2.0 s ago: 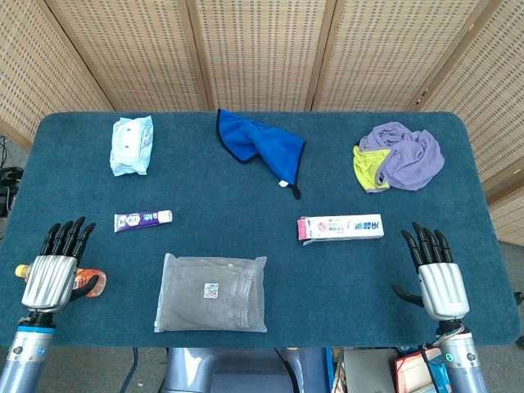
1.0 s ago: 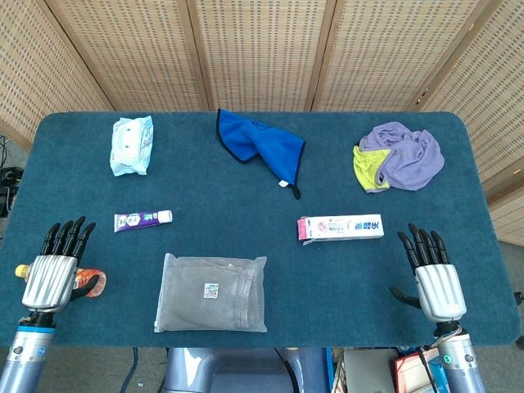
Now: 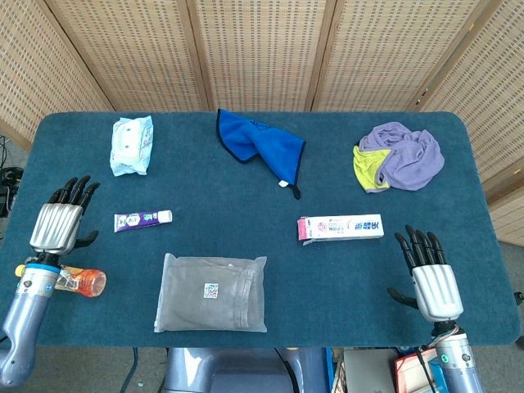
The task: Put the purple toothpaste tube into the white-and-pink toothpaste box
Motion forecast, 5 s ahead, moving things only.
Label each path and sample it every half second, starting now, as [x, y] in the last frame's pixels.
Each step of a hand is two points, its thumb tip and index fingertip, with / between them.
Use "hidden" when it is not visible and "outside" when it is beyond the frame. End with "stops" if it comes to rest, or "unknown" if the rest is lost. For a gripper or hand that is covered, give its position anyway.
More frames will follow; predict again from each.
purple toothpaste tube: [143, 219] [143, 219] [143, 219] [143, 219] [143, 220] [144, 219] [145, 210] [142, 195] [144, 195] [145, 198] [146, 201]
left robot hand: [97, 232]/[99, 183] [102, 222]/[106, 190] [114, 226]/[119, 195] [125, 230]/[130, 199] [132, 231]/[137, 205] [135, 228]/[139, 210] [136, 219]/[138, 201] [131, 205]/[133, 184] [133, 205]/[133, 187] [135, 207]/[135, 191] [137, 210]/[137, 194]
right robot hand: [388, 288]/[395, 233] [390, 287]/[398, 233] [390, 287]/[398, 232] [391, 286]/[400, 231] [392, 286]/[403, 231] [392, 286]/[404, 231] [391, 286]/[403, 231] [386, 287]/[396, 232] [356, 270]/[356, 214] [349, 255]/[347, 204] [351, 250]/[350, 207]

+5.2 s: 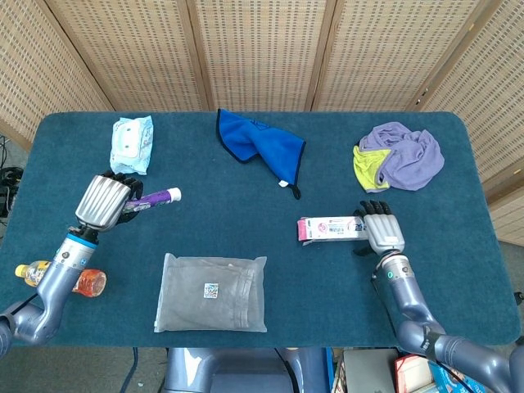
purple toothpaste tube: [147, 202] [146, 203] [153, 205] [169, 209] [183, 214] [194, 214] [203, 215] [205, 218] [206, 224] [202, 228] [213, 232]
white-and-pink toothpaste box: [341, 228] [339, 235] [326, 232] [314, 228] [307, 228] [301, 232] [294, 236] [290, 240] [288, 241] [288, 241] [281, 241]
left robot hand: [138, 211]/[138, 195] [138, 212]/[138, 196] [145, 214]/[145, 199] [160, 219]/[158, 204] [175, 223]/[170, 207] [186, 224]/[180, 208] [195, 225]/[190, 208] [198, 228]/[192, 211] [199, 233]/[193, 216] [194, 236]/[189, 220] [206, 239]/[201, 223]
right robot hand: [354, 251]/[355, 212] [344, 249]/[347, 219] [329, 246]/[335, 218] [315, 243]/[325, 215] [307, 244]/[318, 216] [300, 248]/[310, 219] [292, 253]/[302, 223] [289, 257]/[298, 226] [288, 258]/[296, 227] [287, 257]/[296, 227] [281, 259]/[289, 227]

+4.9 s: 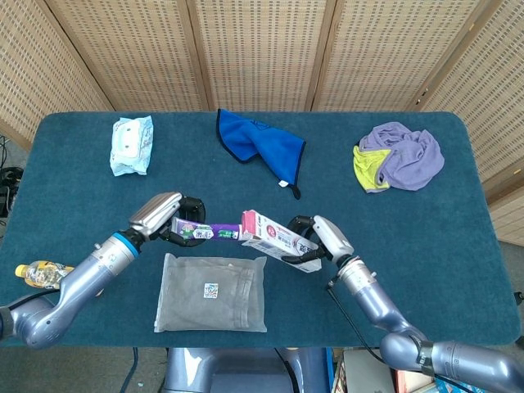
purple toothpaste tube: [212, 232] [217, 234] [220, 234] [232, 238] [237, 242] [252, 248] hidden hidden hidden hidden hidden
white-and-pink toothpaste box: [282, 241] [280, 244] [277, 252] [274, 257] [273, 258] [268, 255] [280, 247] [314, 238] [356, 251] [373, 264] [379, 268]
left robot hand: [205, 239]/[200, 223] [211, 241]/[205, 224] [214, 239]/[210, 223] [227, 244]/[224, 226] [234, 249]/[232, 229] [231, 251]/[251, 205] [221, 244]/[239, 190] [178, 236]/[191, 182] [141, 253]/[145, 204] [124, 263]/[124, 214] [117, 266]/[115, 218]
right robot hand: [282, 258]/[290, 227] [280, 262]/[287, 230] [276, 270]/[281, 237] [273, 276]/[277, 242] [270, 278]/[273, 242] [268, 274]/[271, 239] [280, 266]/[285, 232] [315, 255]/[321, 223] [363, 267]/[366, 235] [383, 281]/[386, 246] [388, 287]/[391, 237]

